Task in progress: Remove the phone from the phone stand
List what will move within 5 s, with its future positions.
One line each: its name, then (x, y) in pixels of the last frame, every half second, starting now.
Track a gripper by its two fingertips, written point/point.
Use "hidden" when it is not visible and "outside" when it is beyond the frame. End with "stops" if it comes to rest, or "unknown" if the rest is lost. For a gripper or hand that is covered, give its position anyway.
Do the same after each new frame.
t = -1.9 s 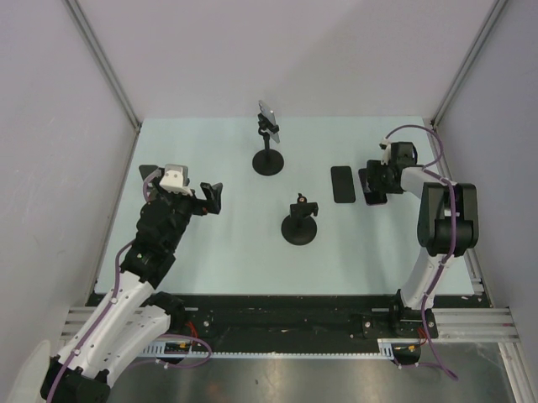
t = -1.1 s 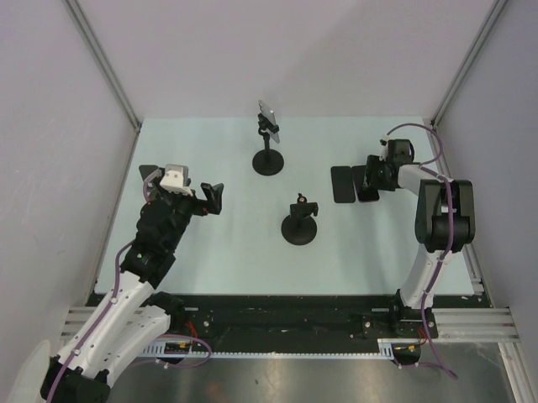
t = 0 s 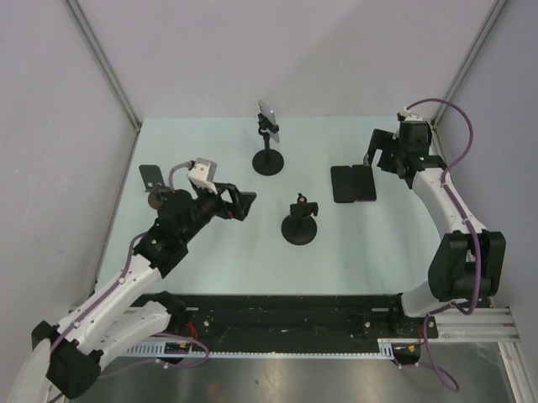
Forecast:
black phone stand with knob: (299, 222) (299, 222) (299, 222) (285, 217) (229, 199) (203, 191) (199, 184) (192, 184) stops
robot's left gripper: (229, 185)/(255, 194) (270, 194)/(296, 205) (282, 204)/(298, 211) (283, 205)/(283, 205) (219, 178)/(219, 178) (183, 169)/(183, 169) (177, 166)/(177, 166) (166, 167)/(166, 167) (151, 161)/(176, 159) (180, 161)/(211, 164) (194, 206)/(222, 212)
robot's right gripper: (366, 159)/(393, 166) (371, 154)/(401, 161) (374, 160)/(404, 167) (375, 161)/(405, 168) (370, 161)/(399, 167) (359, 164)/(387, 168) (353, 166)/(382, 168) (349, 167)/(377, 167) (333, 163)/(360, 159) (289, 142)/(314, 131) (262, 118)/(284, 108)

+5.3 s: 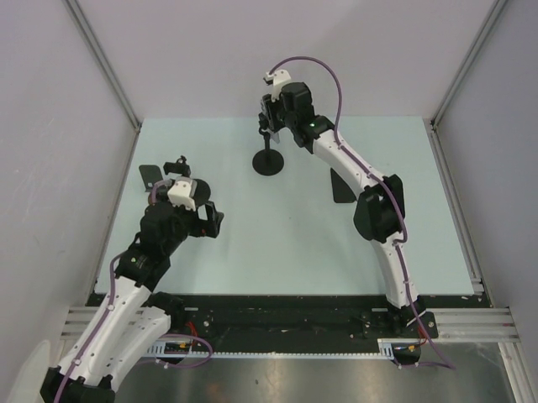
phone with silver edge: (270, 121) (286, 141) (301, 178) (302, 182) (303, 183) (303, 183) (295, 192) (293, 194) stops
black clamp phone stand: (267, 150) (283, 169) (296, 206) (296, 210) (296, 210) (296, 210) (290, 217) stops
robot's left gripper: (194, 208)/(222, 213) (194, 208)/(223, 214) (212, 204)/(239, 214) (232, 199)/(258, 211) (244, 194)/(268, 206) (247, 191)/(272, 204) (248, 191)/(272, 204) (246, 189)/(271, 202) (262, 201)/(286, 218) (272, 197)/(295, 210) (282, 201)/(289, 205)
robot's right gripper: (267, 116)/(274, 112) (284, 131)/(285, 131) (299, 167)/(300, 166) (288, 175)/(306, 168) (292, 186)/(317, 171) (292, 211)/(312, 195) (277, 220)/(293, 202) (273, 221)/(290, 202) (303, 188)/(327, 170) (306, 186)/(330, 169) (293, 191)/(312, 172)

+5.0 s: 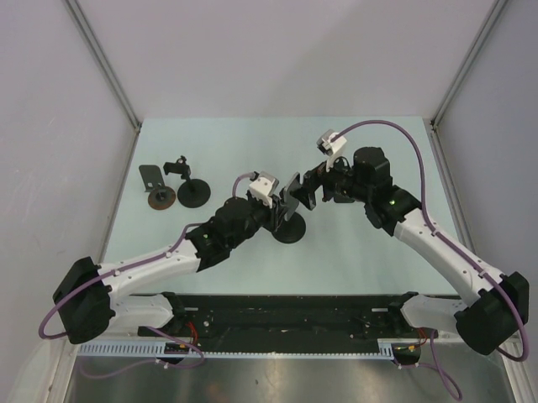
phone with silver edge: (292, 196) (292, 196) (292, 198) (292, 199) (292, 203) (293, 208) (291, 203) (309, 183) (362, 164) (387, 182) (392, 182)
robot's left gripper: (283, 202)/(289, 205) (284, 202)/(289, 205) (283, 203)/(288, 206) (282, 204)/(287, 207) (278, 206)/(282, 209) (276, 206)/(282, 212) (267, 197)/(285, 214) (238, 180)/(264, 198) (210, 176)/(241, 189) (202, 175)/(234, 187) (203, 175)/(234, 186)
robot's right gripper: (291, 191)/(310, 172) (278, 193)/(296, 172) (278, 197)/(295, 178) (279, 197)/(293, 180) (285, 202)/(295, 184) (288, 205)/(296, 188) (281, 202)/(290, 187) (295, 169)/(307, 152) (355, 148)/(378, 145) (382, 178)/(404, 177) (381, 170)/(401, 169)

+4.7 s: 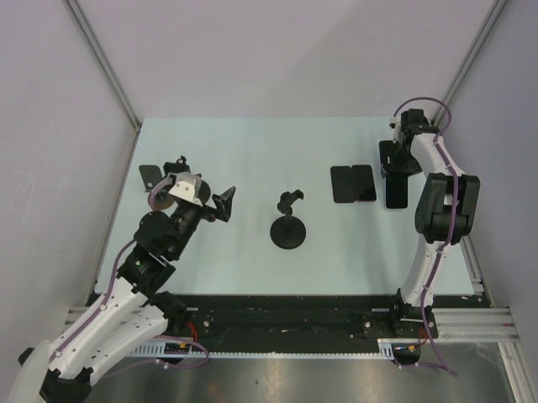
phone with silver edge: (396, 189) (391, 181) (388, 180) (388, 180) (388, 180) (383, 180) (383, 180) (383, 180) hidden hidden hidden
robot's left gripper: (202, 174)/(233, 186) (203, 175)/(234, 185) (206, 175)/(236, 186) (206, 175)/(236, 187) (208, 175)/(238, 187) (209, 176)/(238, 188) (209, 176)/(239, 188) (223, 184)/(251, 194) (254, 202)/(284, 210) (265, 201)/(288, 205) (262, 200)/(275, 202)
robot's right gripper: (385, 176)/(406, 175) (378, 171)/(397, 171) (373, 169)/(396, 169) (382, 160)/(404, 165) (381, 173)/(401, 181) (375, 173)/(393, 179) (354, 151)/(376, 151) (306, 176)/(327, 166) (326, 170)/(353, 163) (340, 176)/(368, 170) (343, 178)/(372, 171)

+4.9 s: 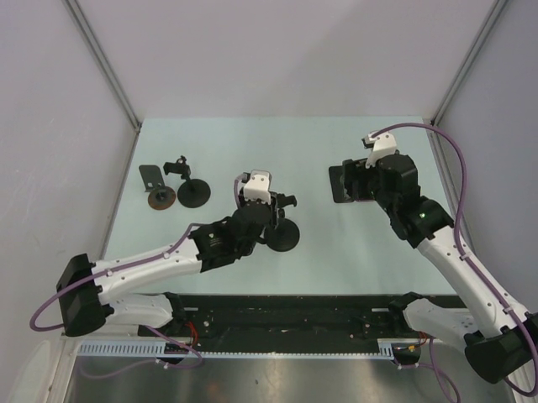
black clamp phone stand: (282, 226) (280, 226) (274, 223) (256, 206) (233, 184) (224, 180) stops
robot's left gripper: (263, 201)/(276, 203) (258, 205)/(273, 207) (260, 205)/(262, 205) (233, 182)/(233, 182) (213, 160)/(213, 160) (206, 157)/(206, 157) (192, 153)/(215, 154) (127, 141)/(166, 137) (28, 201)/(69, 182) (39, 203)/(82, 186) (42, 201)/(85, 184)
robot's right gripper: (343, 178)/(372, 171) (342, 178)/(371, 171) (342, 179)/(370, 172) (342, 180)/(370, 173) (340, 180)/(368, 172) (340, 180)/(369, 171) (343, 178)/(372, 169) (375, 155)/(413, 153) (400, 138)/(441, 143) (395, 138)/(433, 145) (399, 138)/(438, 146)

